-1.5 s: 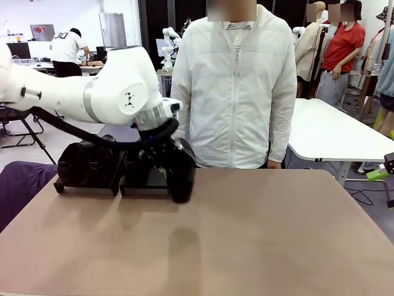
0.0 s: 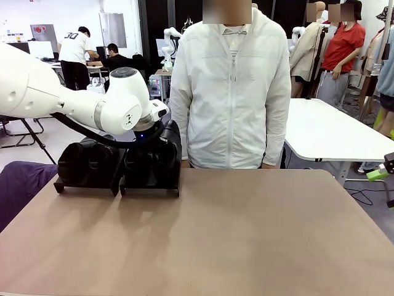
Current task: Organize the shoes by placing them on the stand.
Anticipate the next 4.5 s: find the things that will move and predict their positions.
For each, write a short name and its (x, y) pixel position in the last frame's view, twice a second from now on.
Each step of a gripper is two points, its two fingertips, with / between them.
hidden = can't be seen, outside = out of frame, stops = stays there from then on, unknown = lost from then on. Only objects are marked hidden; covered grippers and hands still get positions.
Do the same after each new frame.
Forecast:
black leather shoe: (167, 153) (166, 156) (165, 158) stops
robot's left gripper: (157, 157)/(156, 157) (156, 161)/(155, 161) (162, 160)/(151, 160) (168, 150)/(147, 149) (164, 137)/(138, 136) (88, 166)/(59, 182) (4, 163)/outside (15, 169)/outside stops

